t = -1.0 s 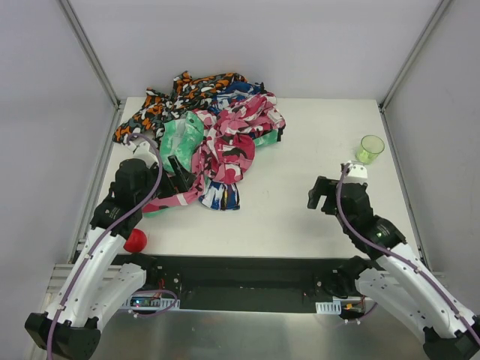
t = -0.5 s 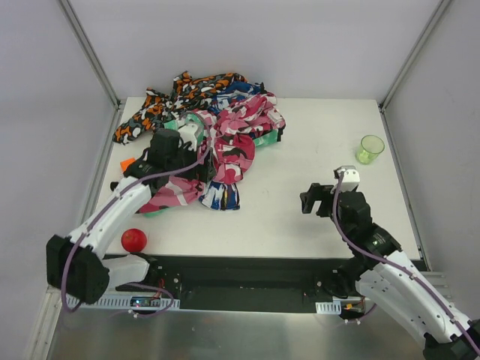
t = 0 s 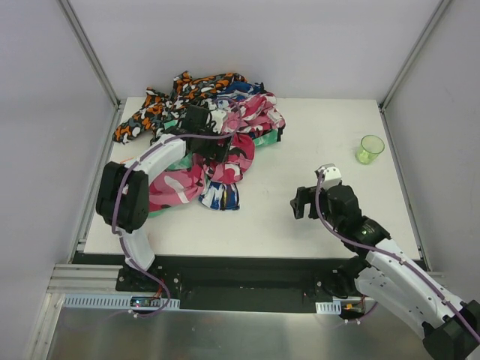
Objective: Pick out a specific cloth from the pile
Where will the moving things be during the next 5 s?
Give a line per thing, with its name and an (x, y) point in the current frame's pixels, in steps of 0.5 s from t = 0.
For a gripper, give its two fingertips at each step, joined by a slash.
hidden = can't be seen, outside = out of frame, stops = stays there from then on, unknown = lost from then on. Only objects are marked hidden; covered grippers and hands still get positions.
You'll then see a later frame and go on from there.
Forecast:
pink camouflage cloth: (223, 151) (223, 149) (210, 114) (199, 116) (187, 119) (180, 117) (174, 114) (168, 112) stops
green tie-dye cloth: (191, 146) (193, 148) (204, 165) (203, 166) (203, 166) (202, 160) (200, 150) (199, 140) (195, 137) (191, 138) (187, 143)
blue patterned cloth: (227, 148) (228, 147) (232, 154) (233, 151) (234, 148) (230, 140) (224, 128) (218, 115) (215, 110) (214, 108) (214, 113)
orange and black camouflage cloth: (175, 102) (175, 101) (165, 105) (165, 105) (165, 105) (165, 103) (164, 100) (164, 97) stops
black cloth: hidden hidden hidden hidden hidden hidden hidden (205, 147) (207, 149) (209, 153) (292, 167)
left gripper: (226, 142)/(222, 161) (220, 146)/(213, 149) (204, 83)/(199, 87) (219, 93)/(211, 103) (244, 108)/(235, 124) (243, 111)/(235, 127) (225, 106)/(218, 117) (207, 102)/(200, 107) (197, 101)/(191, 106) stops
right gripper: (297, 218)/(313, 218) (299, 216)/(314, 216) (293, 208)/(307, 208) (289, 202)/(303, 203) (288, 196)/(303, 199) (283, 191)/(299, 194) (272, 181)/(287, 183) (260, 172)/(276, 173) (245, 161)/(257, 163) (242, 165)/(248, 167) (314, 152)/(318, 156)

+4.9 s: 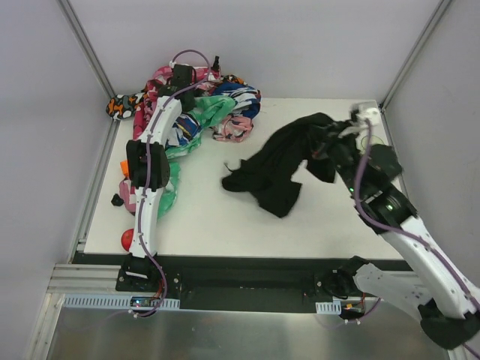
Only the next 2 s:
green tie-dye cloth: (187, 141) (187, 151) (187, 160) (191, 157) (191, 156)
blue patterned cloth: (214, 111) (215, 118) (220, 126) (223, 122) (223, 121)
black cloth: (281, 163) (331, 181) (284, 178) (278, 187) (276, 186)
left gripper: (193, 103)/(187, 108) (197, 92)/(193, 109) (210, 101)/(208, 121) (203, 163)/(209, 182) (191, 167)/(205, 191)
right gripper: (313, 150)/(317, 154) (317, 160)/(322, 163) (314, 166)/(318, 170) (280, 195)/(287, 199) (285, 185)/(297, 193)

